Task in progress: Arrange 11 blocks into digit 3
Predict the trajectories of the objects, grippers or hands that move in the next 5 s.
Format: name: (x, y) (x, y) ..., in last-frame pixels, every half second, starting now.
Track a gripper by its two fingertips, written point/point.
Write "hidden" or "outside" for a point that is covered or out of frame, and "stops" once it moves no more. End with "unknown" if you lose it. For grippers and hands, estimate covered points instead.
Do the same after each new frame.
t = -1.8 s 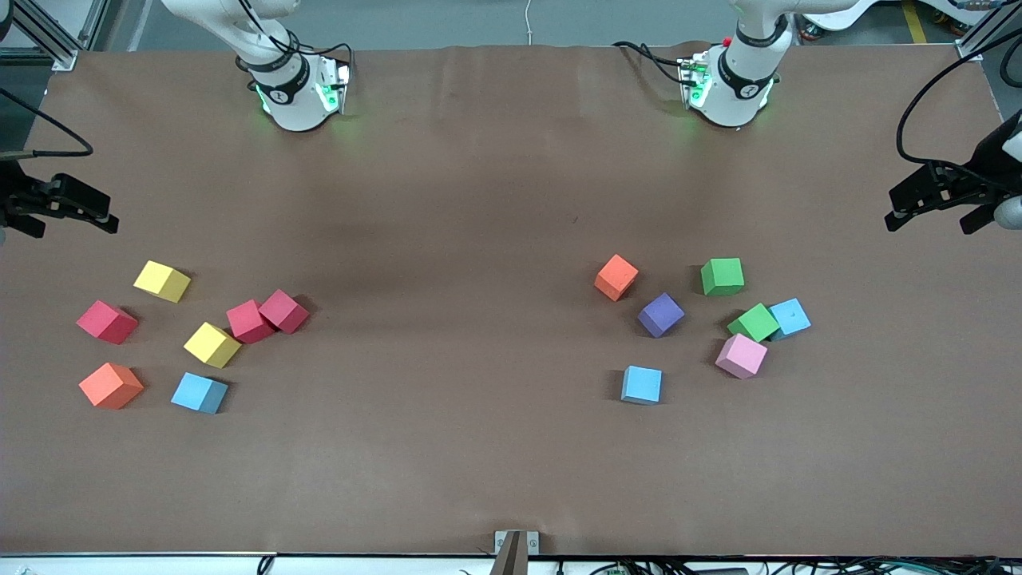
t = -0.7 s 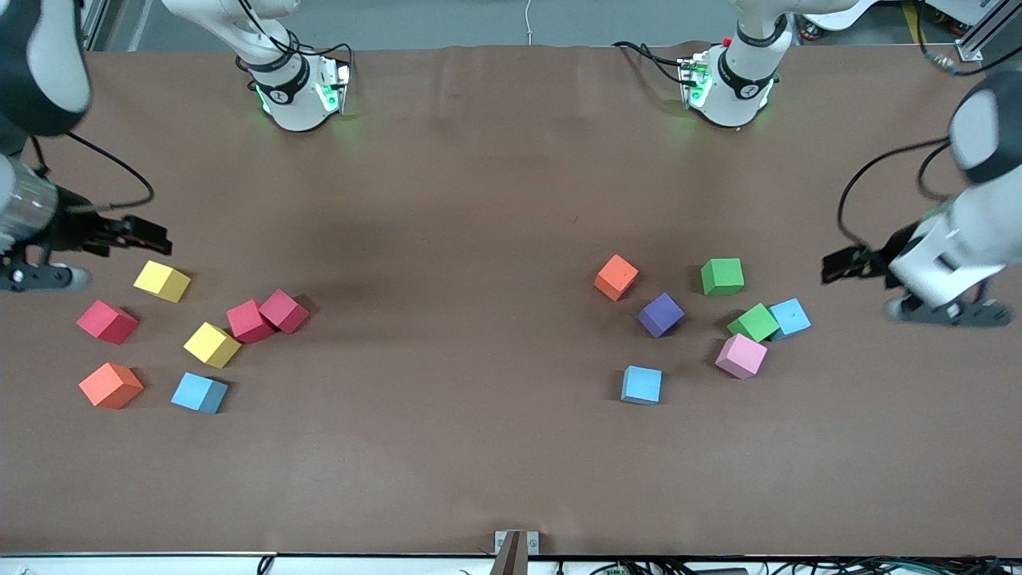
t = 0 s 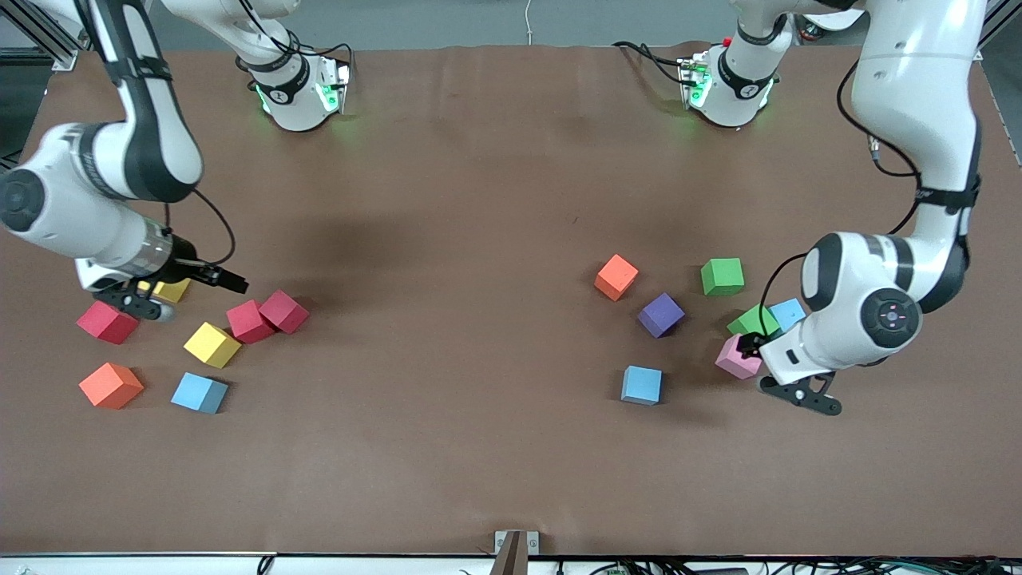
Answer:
pink cube: (741, 356) (741, 356) (741, 356) (741, 356) (706, 353) (619, 296) (533, 238) (509, 217) (503, 213) stops
crimson cube: (284, 311) (284, 311) (284, 311) (284, 311) (286, 313) (287, 317) (291, 320) (332, 310) (345, 305) (354, 301) (368, 290)
robot's left gripper: (746, 352)/(792, 367) (724, 350)/(767, 367) (728, 341)/(768, 359) (733, 342)/(760, 353) (700, 341)/(727, 345) (601, 291)/(628, 290) (518, 226)/(544, 223) (495, 200)/(519, 197) (483, 203)/(506, 201) stops
robot's right gripper: (207, 275)/(245, 288) (243, 276)/(275, 295) (268, 286)/(297, 306) (271, 288)/(299, 308) (270, 291)/(297, 312) (277, 301)/(295, 315) (284, 309)/(297, 326) (330, 297)/(338, 319) (354, 288)/(362, 311) (354, 288)/(360, 311) (367, 278)/(372, 302)

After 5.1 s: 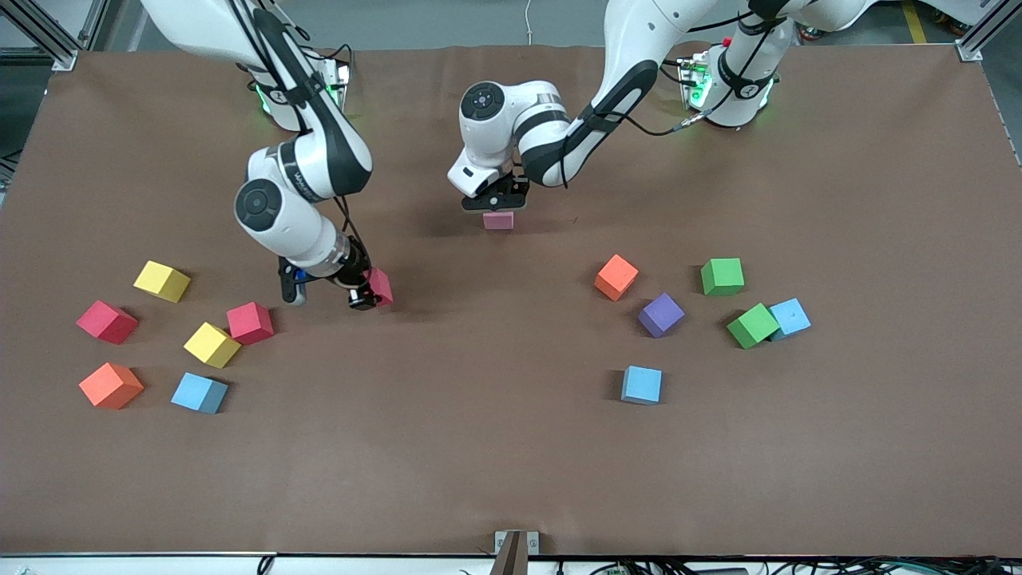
crimson cube: (372, 287) (383, 275) (392, 266) (413, 251) (444, 234) (455, 223) (461, 216) (465, 211) stops
purple cube: (661, 315) (661, 315) (661, 315) (661, 315) (661, 315) (661, 315) (661, 316) (656, 308) (640, 285) (625, 263) (588, 245)
robot's left gripper: (487, 201)/(510, 199) (477, 201)/(516, 198) (508, 247)/(552, 239) (588, 298)/(631, 285) (655, 325)/(693, 304) (653, 327)/(687, 305) (653, 323)/(680, 304) (662, 322)/(679, 307) (662, 315)/(677, 294) (628, 272)/(637, 248) (594, 252)/(596, 228)
robot's right gripper: (372, 275)/(377, 299) (386, 262)/(389, 287) (393, 252)/(397, 277) (416, 237)/(418, 262) (448, 219)/(449, 244) (459, 206)/(460, 230) (467, 199)/(469, 223) stops

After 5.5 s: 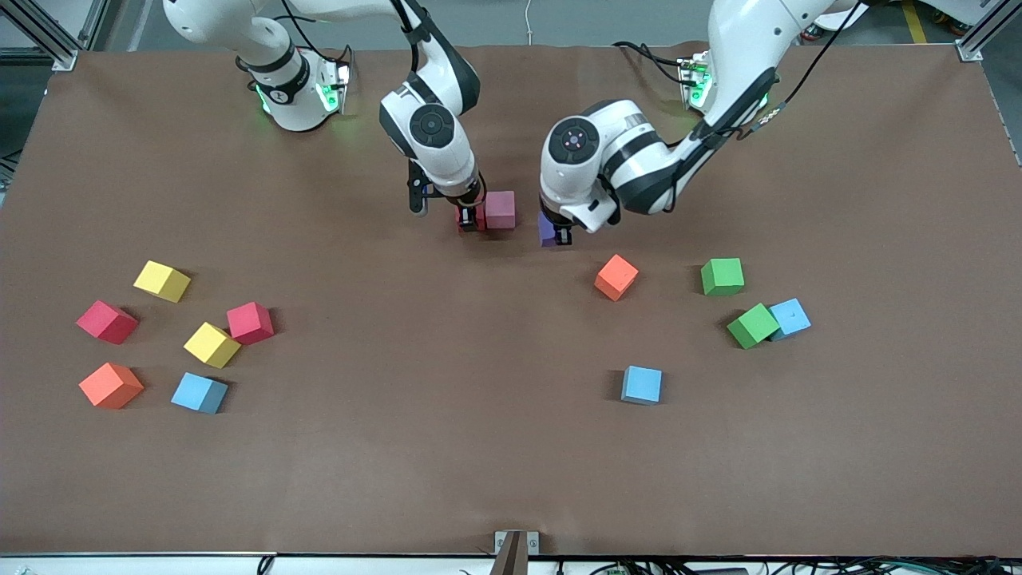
purple cube: (554, 228) (548, 221) (542, 213) (537, 212) (532, 211) stops
robot's left gripper: (560, 234)/(558, 211) (546, 217)/(545, 196) (547, 217)/(548, 197) (545, 217)/(546, 197) (536, 216)/(538, 195) (533, 214)/(535, 194) (530, 212)/(532, 192) (529, 218)/(533, 187) (522, 214)/(528, 179) (543, 226)/(550, 189) (593, 268)/(605, 229)
robot's right gripper: (472, 196)/(474, 225) (471, 191)/(473, 227) (459, 188)/(461, 226) (406, 211)/(413, 252) (313, 257)/(338, 289) (236, 285)/(272, 306) (221, 303)/(263, 314) (234, 300)/(257, 331) (241, 303)/(240, 344) stops

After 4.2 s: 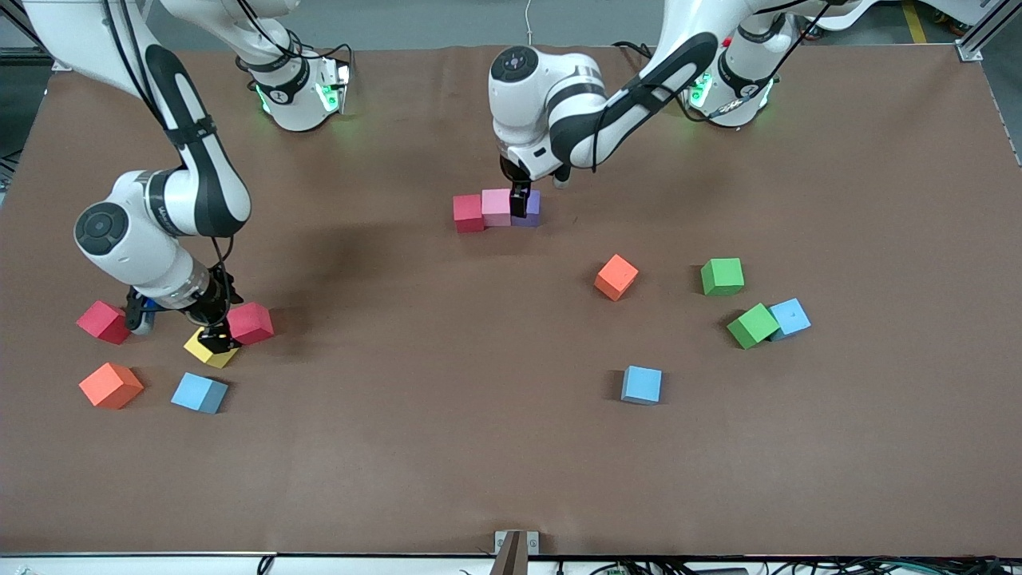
crimson cube: (249, 323) (249, 323) (249, 323) (249, 323) (249, 323) (250, 323) (270, 324) (343, 312) (426, 284) (461, 265) (464, 260)
robot's left gripper: (522, 212)/(529, 176) (558, 239)/(565, 202) (611, 280)/(623, 241) (654, 324)/(666, 283) (725, 340)/(740, 301) (766, 330)/(793, 299) (785, 337)/(819, 312) (778, 332)/(811, 309) (769, 319)/(805, 301) (782, 323)/(818, 307) (784, 326)/(818, 310)
robot's right gripper: (237, 304)/(235, 345) (240, 302)/(241, 343) (235, 301)/(237, 341) (239, 303)/(242, 343) (245, 306)/(247, 345) (251, 311)/(254, 343) (260, 313)/(264, 339) (341, 302)/(357, 322) (430, 265)/(454, 277) (448, 258)/(475, 262) (437, 268)/(464, 270)

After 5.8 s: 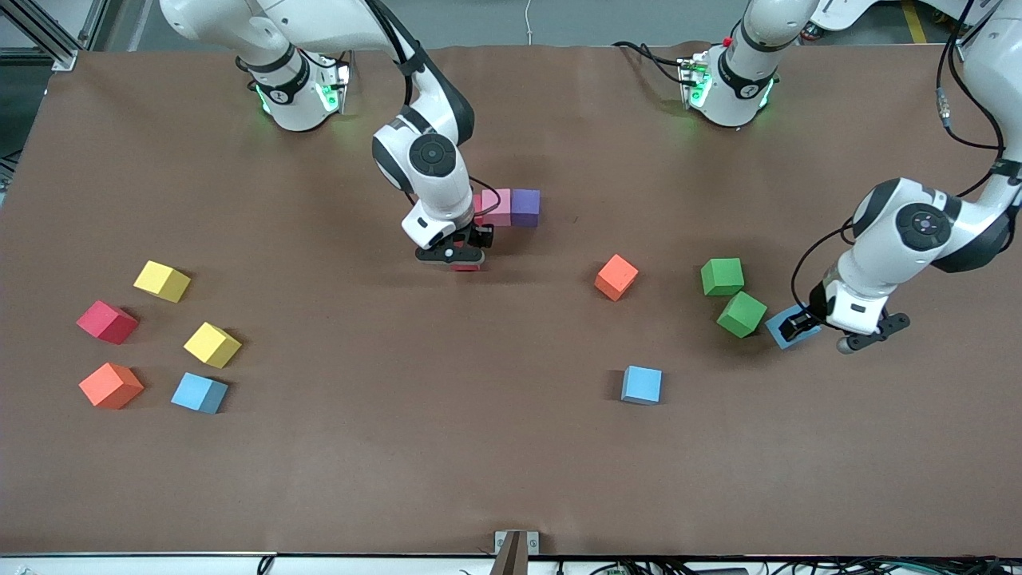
light blue cube: (792, 326) (793, 322) (738, 321) (677, 320) (643, 324) (624, 327) stops
robot's left gripper: (789, 332)/(810, 322) (798, 332)/(818, 317) (743, 336)/(758, 314) (688, 335)/(694, 308) (649, 339)/(650, 311) (629, 340)/(629, 313) (633, 344)/(633, 316) stops
robot's right gripper: (451, 250)/(477, 250) (453, 246)/(479, 246) (455, 244)/(481, 244) (455, 244)/(480, 243) (449, 242)/(485, 241) (448, 241)/(488, 241) (409, 251)/(452, 258) (298, 300)/(344, 307) (194, 337)/(238, 344) (161, 334)/(198, 353) (175, 332)/(204, 357)

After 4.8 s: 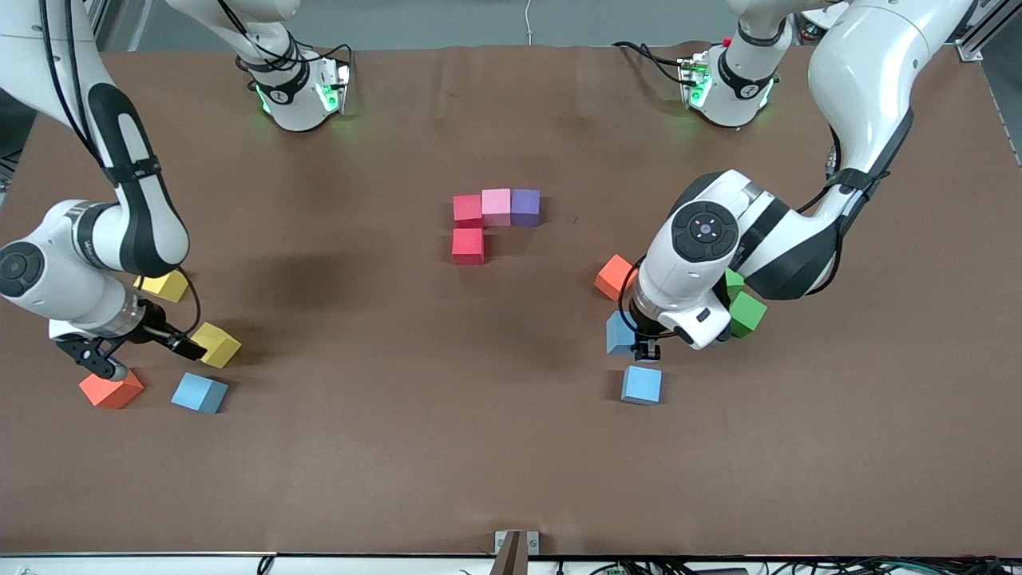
light blue cube: (626, 332) (626, 332) (626, 332) (625, 332) (625, 332) (624, 332) (624, 332) (623, 331) (622, 330) (620, 329) (592, 313)
yellow cube: (212, 345) (212, 345) (212, 345) (219, 345) (226, 345) (253, 341) (346, 322) (434, 301) (462, 290) (468, 284) (471, 278)
robot's left gripper: (638, 348)/(636, 320) (638, 348)/(637, 320) (638, 348)/(637, 320) (637, 347)/(636, 319) (636, 347)/(635, 319) (635, 347)/(635, 319) (635, 346)/(634, 319) (634, 346)/(633, 318) (633, 346)/(633, 318) (631, 344)/(630, 317) (602, 326)/(601, 298)
robot's right gripper: (169, 330)/(201, 353) (180, 335)/(208, 359) (187, 334)/(215, 359) (199, 334)/(225, 356) (209, 337)/(226, 351) (233, 334)/(255, 346) (331, 318)/(357, 323) (429, 294)/(455, 296) (451, 289)/(475, 289) (454, 282)/(479, 282) (458, 275)/(482, 275)

